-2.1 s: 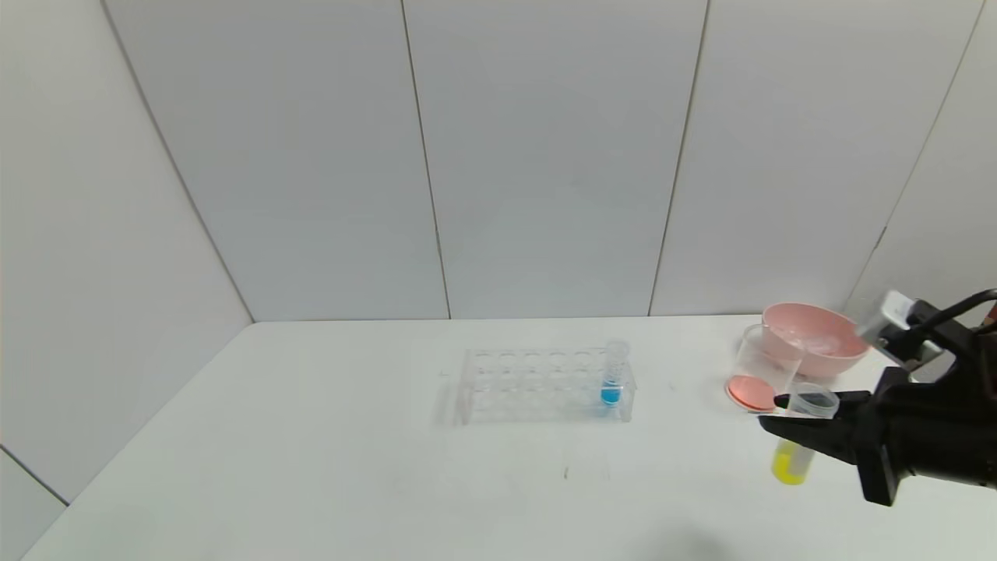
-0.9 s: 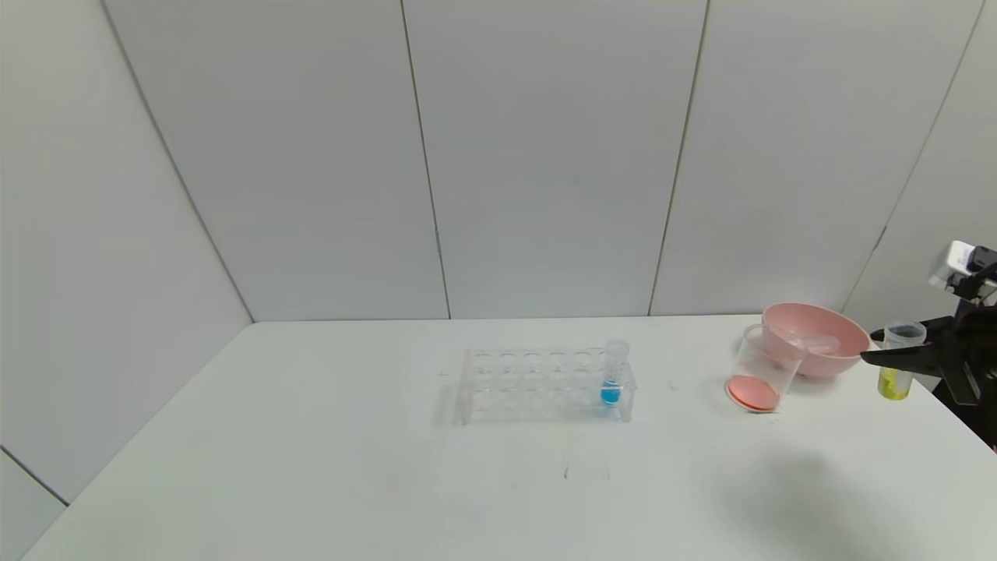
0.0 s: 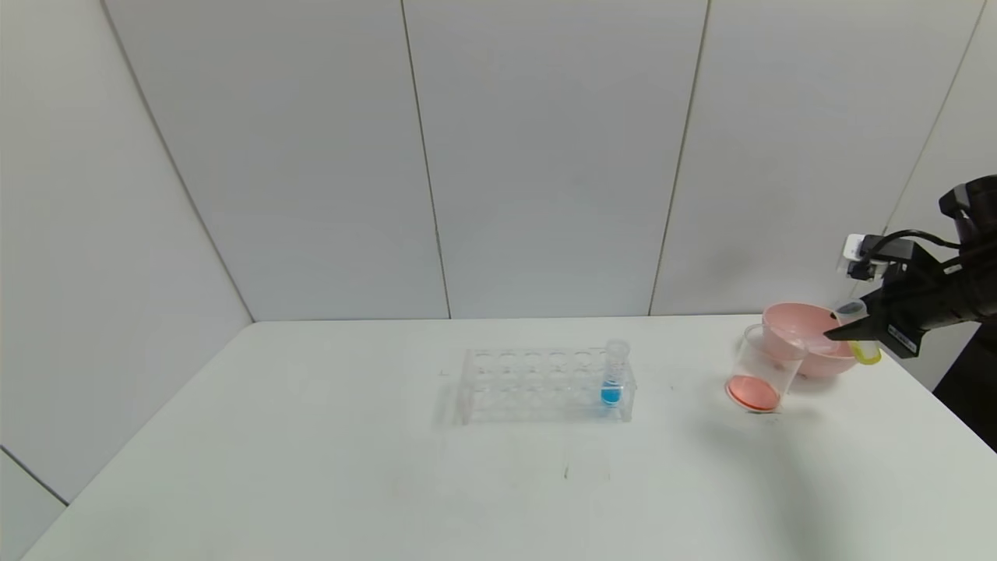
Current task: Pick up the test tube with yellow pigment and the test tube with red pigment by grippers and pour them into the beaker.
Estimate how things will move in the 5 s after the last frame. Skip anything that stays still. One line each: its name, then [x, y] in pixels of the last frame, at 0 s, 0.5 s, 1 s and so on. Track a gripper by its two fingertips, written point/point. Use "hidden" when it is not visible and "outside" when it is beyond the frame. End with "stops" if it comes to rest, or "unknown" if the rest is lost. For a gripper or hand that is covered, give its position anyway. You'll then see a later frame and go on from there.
test tube with yellow pigment: [858, 332] [874, 332] [866, 324] [852, 319] [848, 318] [854, 317] [854, 315] [852, 313] [859, 309] [865, 300] [866, 290]
robot's right gripper: [829, 335]/[834, 319] [844, 337]/[847, 321] [833, 334]/[836, 317] [824, 330]/[827, 313] [816, 329]/[817, 311] [824, 328]/[825, 310] [825, 325]/[825, 307] [825, 324]/[825, 306] [833, 320]/[832, 301] [839, 312]/[835, 292] [840, 304]/[835, 284]

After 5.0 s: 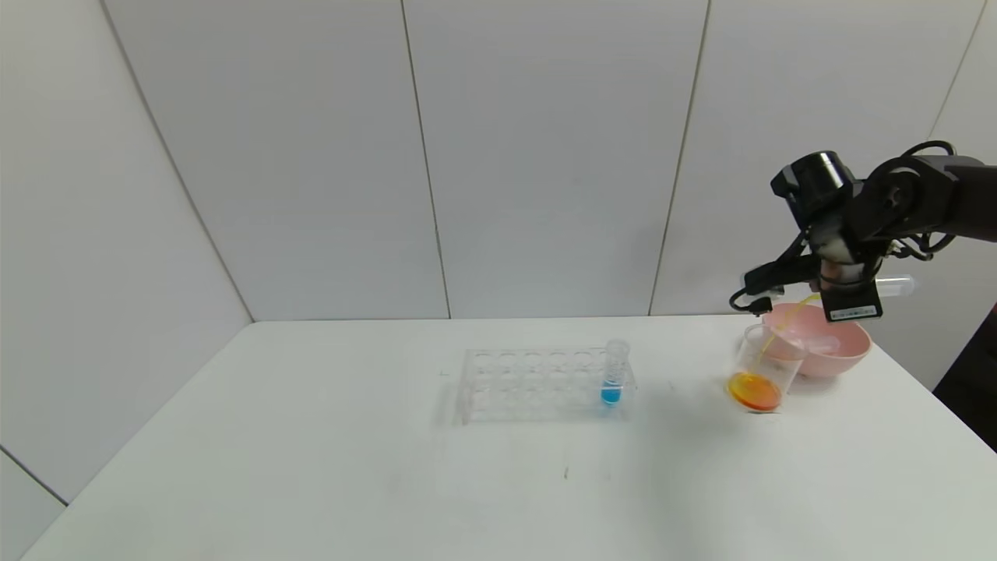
test tube with yellow pigment: [866, 290] [865, 285] [863, 280] [860, 277] [843, 294] [836, 272] [841, 258] [844, 279] [834, 307] [828, 315] [825, 317]
robot's right gripper: [840, 304]/[835, 284] [841, 297]/[835, 278] [840, 291]/[833, 272] [838, 291]/[831, 272] [813, 299]/[820, 281] [804, 249]/[823, 241] [812, 238]/[833, 236] [829, 262]/[850, 263] [823, 293]/[843, 295] stops

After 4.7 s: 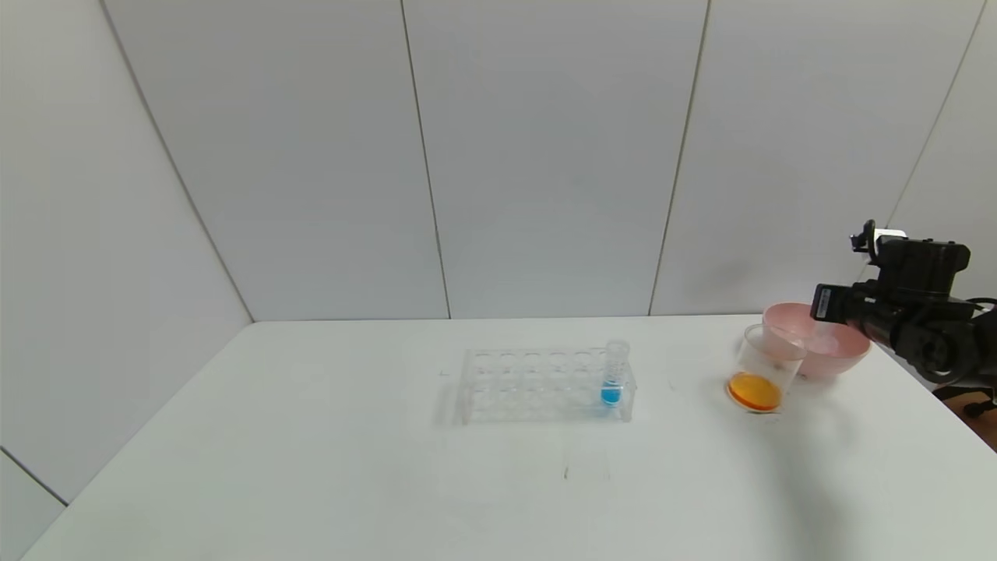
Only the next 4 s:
test tube with yellow pigment: [827, 315] [824, 318] [806, 336] stops
robot's right gripper: [822, 292]/[842, 295] [817, 292]/[845, 295] [804, 285]/[856, 290] [757, 256]/[820, 259] [783, 253]/[865, 255] outside outside outside outside

